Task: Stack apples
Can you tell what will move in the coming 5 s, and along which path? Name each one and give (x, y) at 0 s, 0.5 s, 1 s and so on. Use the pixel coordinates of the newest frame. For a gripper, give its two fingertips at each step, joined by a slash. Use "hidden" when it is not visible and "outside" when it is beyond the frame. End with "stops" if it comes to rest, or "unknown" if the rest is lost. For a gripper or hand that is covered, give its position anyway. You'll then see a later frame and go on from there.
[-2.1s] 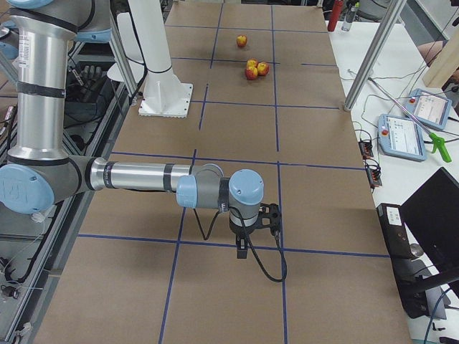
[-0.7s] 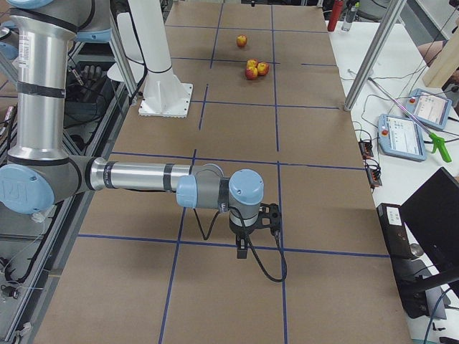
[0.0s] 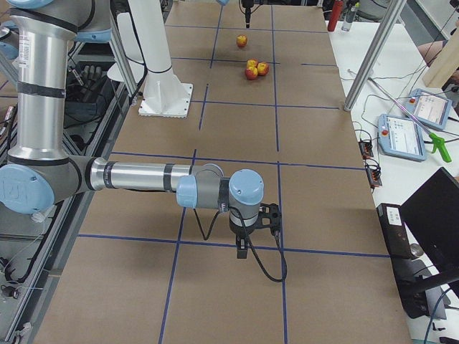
red-yellow apple: (242, 41) (242, 41) (242, 41) (242, 41) (242, 39) (243, 41) (247, 49) (250, 57) (252, 61) stops
right gripper: (247, 28)/(247, 24) (246, 34)/(246, 30) (244, 40)/(244, 36) (243, 44)/(243, 40) (244, 43)/(244, 39) (246, 45)/(246, 40) (250, 53)/(250, 49) (253, 62)/(253, 57) (256, 66)/(256, 61) stops

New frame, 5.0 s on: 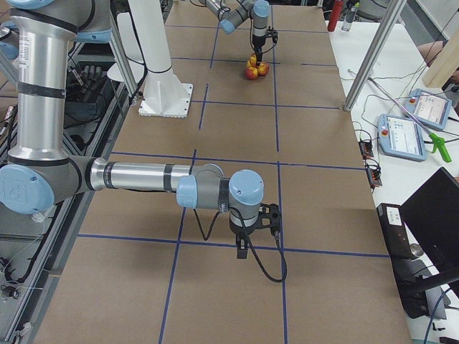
right gripper: (258, 65)/(258, 60) (259, 65)/(259, 60) (260, 62)/(260, 57) (261, 52)/(261, 47) (259, 25)/(259, 20) outside outside outside outside outside outside

